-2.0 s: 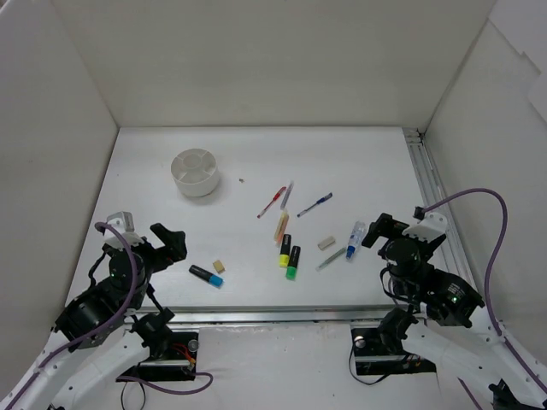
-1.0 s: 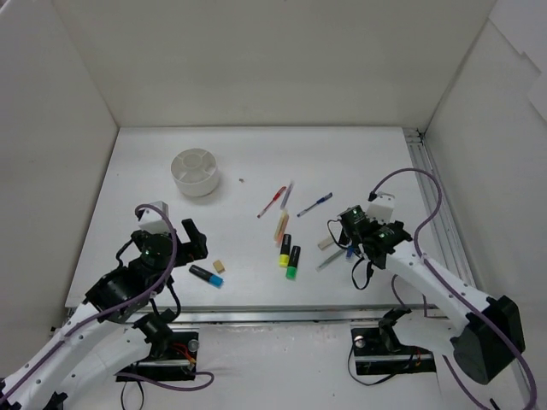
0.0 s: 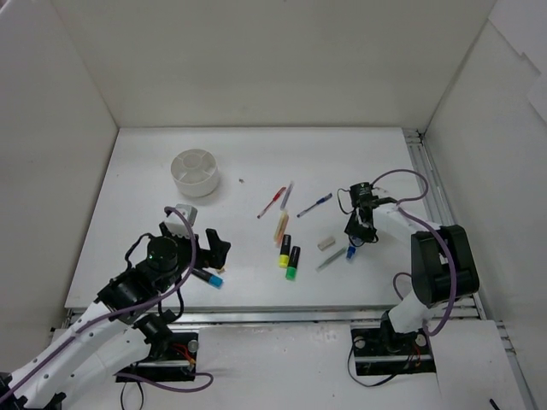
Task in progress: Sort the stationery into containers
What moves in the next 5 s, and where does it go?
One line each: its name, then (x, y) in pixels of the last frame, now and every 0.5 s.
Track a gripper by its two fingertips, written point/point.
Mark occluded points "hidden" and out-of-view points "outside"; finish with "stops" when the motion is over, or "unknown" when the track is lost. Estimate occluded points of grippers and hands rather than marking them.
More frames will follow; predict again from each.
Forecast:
clear glue bottle with blue cap: (355, 240) (346, 220) (299, 209) (277, 213) (274, 213) (271, 213) hidden hidden (180, 150) (191, 152) (193, 158)
robot's left gripper: (199, 238)/(228, 243) (237, 230)/(263, 247) (266, 220)/(290, 245) (271, 214)/(294, 237) (277, 215)/(283, 220) (275, 211)/(278, 213) (258, 198)/(261, 200) (172, 145)/(175, 144) (181, 130)/(184, 130) (189, 132)/(192, 132) (184, 138)/(198, 138)
robot's right gripper: (353, 236)/(360, 239) (347, 213)/(353, 217) (297, 202)/(299, 208) (271, 207)/(273, 214) (267, 207)/(268, 214) (267, 204)/(268, 211) (275, 187)/(281, 209) (322, 177)/(344, 191) (337, 195)/(363, 206) (354, 202)/(381, 214) (353, 209)/(382, 219)

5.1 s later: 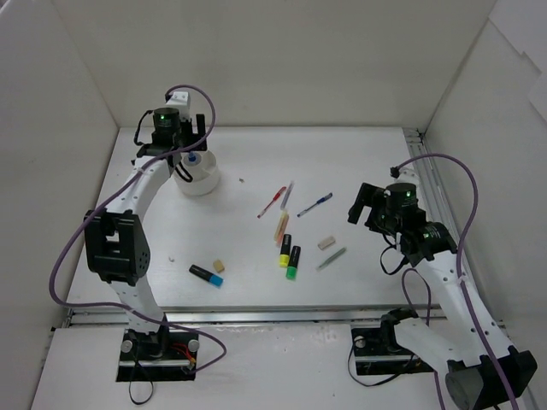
black highlighter with green cap: (293, 262) (293, 262) hidden (293, 262) (291, 264) (287, 269) (284, 273) hidden hidden (270, 232) hidden
robot's left gripper: (178, 139)/(203, 139) (170, 164)/(203, 162) (185, 225)/(215, 223) (181, 228)/(212, 225) (180, 228)/(212, 226) (238, 235)/(258, 261) (262, 245)/(269, 278) (277, 258)/(279, 275) (277, 264)/(277, 267) (228, 198)/(231, 200) (155, 151)/(158, 150)
robot's right gripper: (350, 212)/(379, 220) (309, 243)/(338, 238) (281, 277)/(310, 269) (279, 274)/(301, 271) (295, 279)/(300, 279) (292, 265)/(297, 266) (284, 278)/(288, 280) (277, 272)/(280, 273) (275, 267)/(279, 268) (308, 210)/(330, 217) (333, 204)/(356, 214)

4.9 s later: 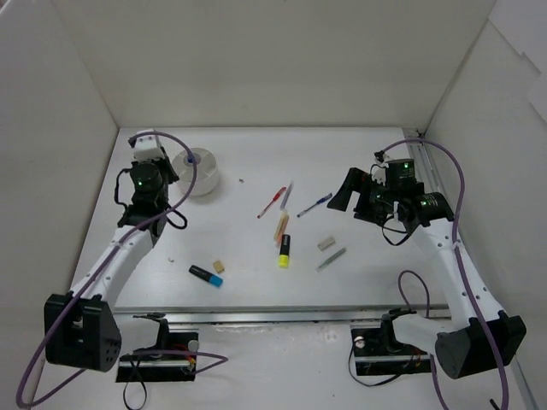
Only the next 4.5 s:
black highlighter with green cap: hidden hidden (174, 143) (178, 162) (180, 168) stops
black highlighter with yellow cap: (285, 250) (285, 250) (285, 250) (285, 250) (285, 250) (285, 250) (285, 250) (292, 257) (280, 268) (280, 272)
robot's left gripper: (161, 158)/(165, 158) (160, 136)/(162, 135) (173, 141)/(175, 140) (175, 154)/(178, 153) (163, 150)/(181, 144) (155, 168)/(184, 160) (154, 215)/(182, 208) (153, 221)/(181, 213) (209, 223)/(231, 240) (264, 245)/(271, 277)
robot's right gripper: (329, 204)/(352, 214) (342, 203)/(365, 213) (348, 203)/(371, 215) (348, 205)/(370, 216) (339, 211)/(363, 218) (295, 251)/(324, 245) (275, 261)/(303, 258) (289, 263)/(295, 263) (283, 269)/(288, 269) (282, 279)/(286, 279)

